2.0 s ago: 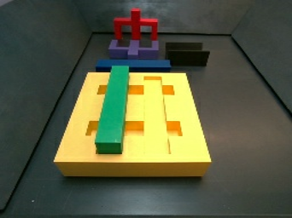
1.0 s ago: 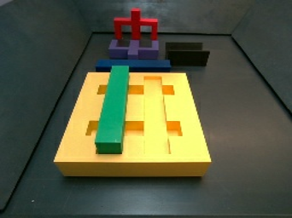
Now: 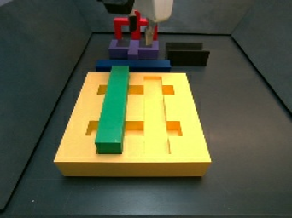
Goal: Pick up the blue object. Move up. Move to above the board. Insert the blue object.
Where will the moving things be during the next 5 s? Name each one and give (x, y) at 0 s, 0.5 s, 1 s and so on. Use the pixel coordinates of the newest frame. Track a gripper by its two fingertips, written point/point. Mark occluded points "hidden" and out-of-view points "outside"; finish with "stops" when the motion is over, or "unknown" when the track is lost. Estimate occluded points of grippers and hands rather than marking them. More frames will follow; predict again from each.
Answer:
long blue block: (133, 68) (133, 68) (133, 68) (133, 68) (134, 67) (134, 66) (135, 63) (136, 61) (135, 46) hidden hidden
robot gripper: (149, 45)/(133, 31) (143, 59)/(136, 43) (135, 69)/(136, 54) (129, 74)/(131, 59) (128, 74)/(129, 63) (129, 72)/(129, 63) (130, 70)/(131, 61) (130, 68)/(131, 59) (130, 51)/(130, 43) outside outside

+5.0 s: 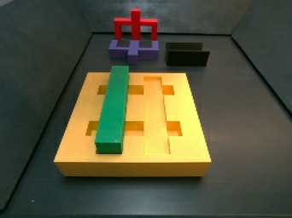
long blue block: hidden hidden hidden hidden hidden (160, 6) (159, 45) (160, 80) (164, 101) (162, 106) (160, 106)
robot gripper: outside outside outside outside outside outside outside (174, 82)/(146, 81) (176, 104)/(149, 103) (174, 107)/(147, 107) (172, 108)/(146, 107)

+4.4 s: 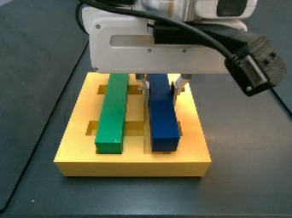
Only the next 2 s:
long blue block: (162, 106) (160, 106) (158, 106) (156, 107) (156, 108)
robot gripper: (174, 107)/(147, 106) (172, 107)/(146, 107) (171, 108)/(145, 107) (169, 109)/(144, 108) (167, 112)/(142, 110)

